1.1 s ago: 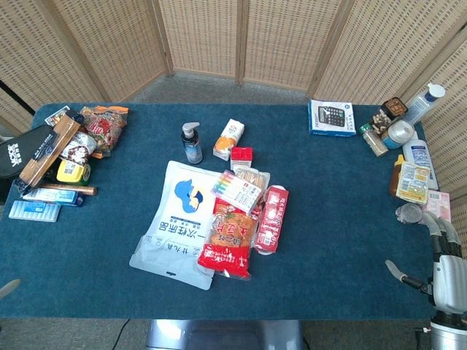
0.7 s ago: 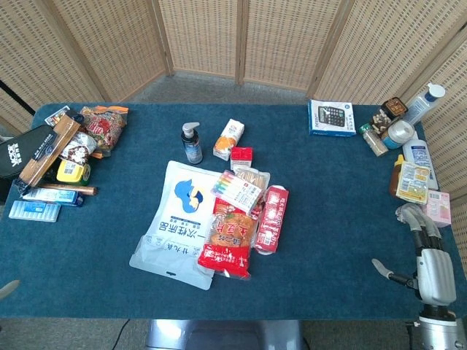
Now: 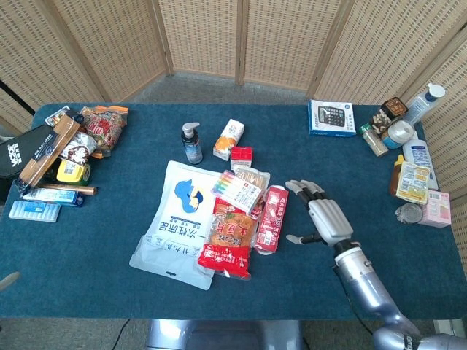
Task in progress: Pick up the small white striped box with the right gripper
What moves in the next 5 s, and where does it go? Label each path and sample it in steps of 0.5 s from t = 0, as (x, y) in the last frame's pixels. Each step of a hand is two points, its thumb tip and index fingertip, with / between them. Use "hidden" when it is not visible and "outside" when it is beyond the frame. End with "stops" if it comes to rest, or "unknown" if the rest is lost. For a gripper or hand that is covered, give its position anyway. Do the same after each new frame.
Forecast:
small white box with colorful stripes: (236, 192) (236, 192) (236, 191) (234, 190) (233, 190) (233, 190) (233, 190) (235, 187) (235, 183) (229, 174) (223, 165)
clear packet of biscuit sticks: (250, 183) (250, 183) (250, 183) (250, 183) (250, 183) (250, 183) (250, 183) (251, 183) (251, 180) (247, 171) (243, 162)
right robot hand: (287, 237)/(287, 183) (263, 222)/(259, 175) (248, 210)/(246, 168) (244, 206)/(247, 167) (243, 207)/(248, 168) (239, 211)/(244, 174) (236, 210)/(242, 174) (239, 207)/(245, 172) (241, 205)/(246, 168) (239, 200)/(243, 156) (233, 194)/(239, 147)

